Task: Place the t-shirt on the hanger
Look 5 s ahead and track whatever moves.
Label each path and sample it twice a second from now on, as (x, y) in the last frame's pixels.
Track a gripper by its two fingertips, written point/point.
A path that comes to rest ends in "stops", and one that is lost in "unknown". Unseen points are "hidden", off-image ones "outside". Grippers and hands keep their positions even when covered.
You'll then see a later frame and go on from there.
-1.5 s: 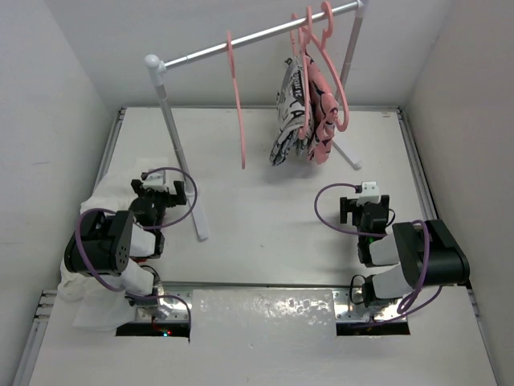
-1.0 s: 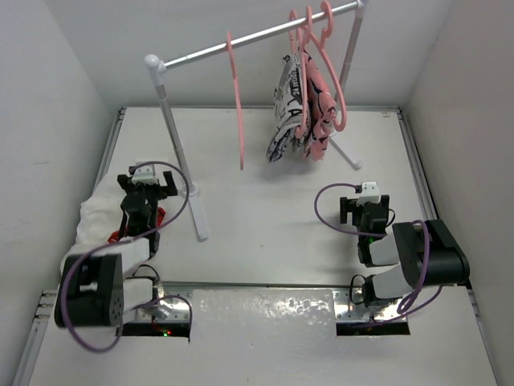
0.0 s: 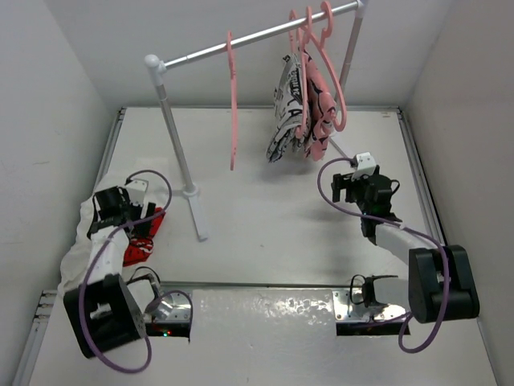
white t-shirt with red logo: (108, 245) (131, 242) (153, 239) (186, 232) (214, 227) (236, 228) (251, 225) (254, 215) (257, 211) (263, 228) (269, 244)
robot's left gripper: (116, 220)/(144, 226) (134, 234)/(136, 235) (154, 212)/(155, 214) (192, 193)/(192, 195) (240, 168)/(241, 170) (223, 204)/(222, 233) (208, 211)/(213, 238) (220, 217)/(221, 218) (198, 169)/(199, 171) (205, 191)/(205, 193) (192, 225)/(193, 245)
robot's right gripper: (332, 184)/(357, 178) (327, 184)/(352, 175) (325, 186)/(349, 178) (323, 183)/(346, 177) (323, 179)/(348, 172) (318, 197)/(336, 191) (294, 218)/(312, 214) (291, 219)/(292, 219) (324, 161)/(325, 160) (328, 177)/(329, 177) (328, 229)/(341, 229)

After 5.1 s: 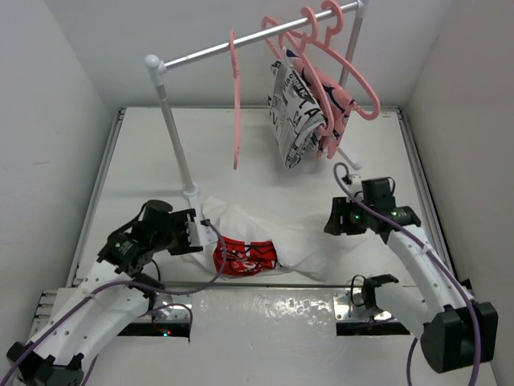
white t-shirt with red logo: (269, 244) (269, 244) (269, 244) (262, 232) (253, 218) (255, 223) (257, 228) stops
robot's left gripper: (190, 221)/(193, 240) (179, 217)/(189, 234) (192, 227)/(193, 229) (189, 176)/(190, 177) (186, 182)/(187, 184) (179, 232)/(180, 246) (179, 198)/(189, 214) (180, 182)/(193, 198) (176, 190)/(190, 205) (173, 194)/(187, 209) (172, 197)/(185, 211)
robot's right gripper: (324, 230)/(337, 229) (274, 231)/(290, 220) (268, 248)/(272, 245) (295, 203)/(296, 203) (315, 237)/(316, 237) (296, 250)/(303, 246) (283, 243)/(294, 237) (274, 154)/(288, 142) (226, 91)/(249, 82) (227, 98)/(245, 90) (241, 101)/(242, 101)

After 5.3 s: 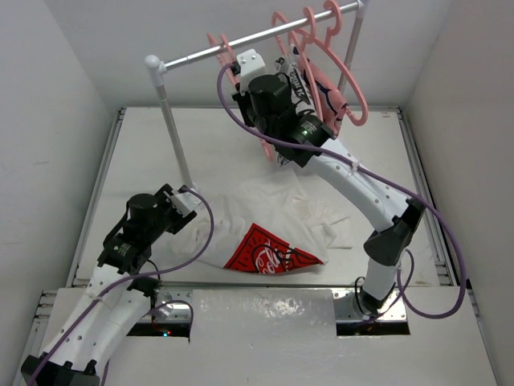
pink plastic hanger: (244, 99) (241, 121) (260, 162) (273, 212) (266, 235) (255, 233) (253, 239) (256, 240) (257, 222) (258, 208) (257, 212)
robot's left gripper: (171, 195)/(185, 210) (171, 197)/(185, 210) (182, 221)/(191, 237) (189, 235)/(189, 236) (185, 210)/(187, 211) (188, 210)/(189, 211) (179, 216)/(190, 227) (189, 227)/(190, 228) (202, 195)/(203, 196) (220, 183)/(221, 185) (231, 181)/(237, 193)
robot's right gripper: (247, 100)/(248, 100) (248, 106)/(249, 105) (270, 167)/(271, 167) (284, 223)/(284, 222) (278, 236)/(278, 235) (263, 230)/(264, 229) (272, 242)/(272, 241) (275, 243)/(275, 243) (267, 211)/(267, 210) (263, 206)/(264, 205) (256, 214)/(256, 213)

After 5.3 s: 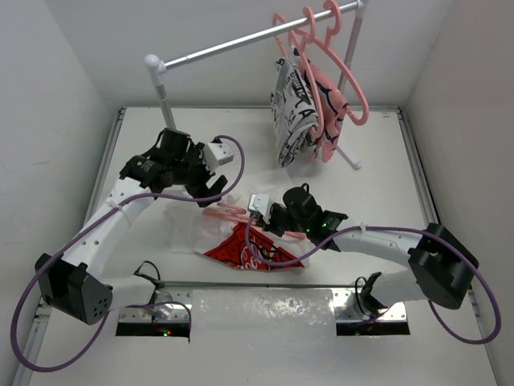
pink plastic hanger: (253, 222) (250, 221) (250, 223) (252, 228) (249, 224) (242, 214) (239, 211) (239, 211) (240, 214) stops
robot's left gripper: (208, 176)/(221, 198) (175, 172)/(181, 189) (187, 203)/(188, 223) (204, 214)/(204, 220) (205, 216)/(206, 220) (212, 210)/(212, 214) (213, 208)/(214, 211) (212, 208)/(212, 214) (209, 205)/(210, 217) (207, 202)/(206, 231) (193, 189)/(195, 221)
robot's right gripper: (255, 223)/(255, 222) (250, 222)/(250, 221) (251, 225)/(251, 224) (252, 228)/(252, 227) (250, 221)/(250, 220) (245, 215)/(245, 214) (244, 211)/(244, 210) (243, 211)/(243, 211) (244, 213)/(245, 212) (245, 218)/(245, 217) (245, 219)/(245, 218)

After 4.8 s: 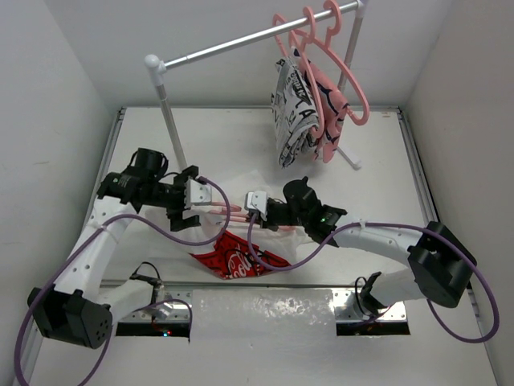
pink plastic hanger: (241, 218) (240, 217) (234, 199) (225, 172) (222, 168) (224, 169) (230, 179) (237, 194) (240, 200) (239, 202) (229, 197)
robot's left gripper: (200, 191)/(201, 224) (193, 199)/(193, 221) (195, 209)/(196, 211) (192, 197)/(193, 199) (192, 197)/(194, 199) (193, 193)/(195, 195) (194, 211)/(195, 213) (193, 215)/(194, 217) (189, 213)/(190, 216) (189, 214)/(189, 217) (183, 214)/(183, 217)
robot's right gripper: (245, 218)/(245, 217) (245, 221)/(245, 220) (244, 203)/(246, 194) (245, 170)/(265, 158) (224, 197)/(242, 195) (219, 205)/(223, 205) (275, 193)/(276, 193) (295, 193)/(296, 193) (299, 190)/(299, 190) (298, 189)/(298, 189) (290, 182)/(290, 181)

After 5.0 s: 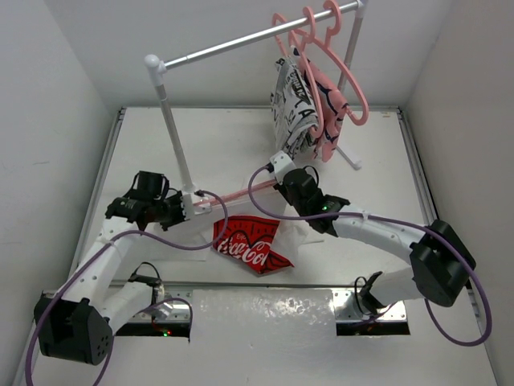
white t-shirt with red logo: (239, 227) (239, 227) (239, 227) (238, 229) (237, 230) (237, 231) (238, 231) (245, 234) (269, 228) (291, 212) (276, 173)
pink plastic hanger: (229, 197) (235, 200) (237, 203) (232, 205) (229, 203) (230, 205) (234, 204) (251, 209) (274, 191) (287, 158) (278, 120)
robot's left gripper: (183, 214)/(184, 217) (182, 221)/(183, 223) (183, 223)/(184, 226) (177, 224)/(178, 226) (179, 219)/(179, 221) (181, 221)/(182, 223) (188, 221)/(189, 224) (185, 197)/(190, 217) (183, 181)/(197, 206) (173, 160)/(196, 183) (173, 164)/(196, 186)
robot's right gripper: (291, 182)/(291, 181) (290, 181)/(290, 180) (290, 184)/(291, 184) (287, 185)/(288, 185) (265, 190)/(265, 190) (246, 206)/(251, 180) (246, 210)/(247, 194) (258, 223)/(258, 213) (275, 211)/(280, 202) (279, 168)/(287, 161) (271, 139)/(280, 133)

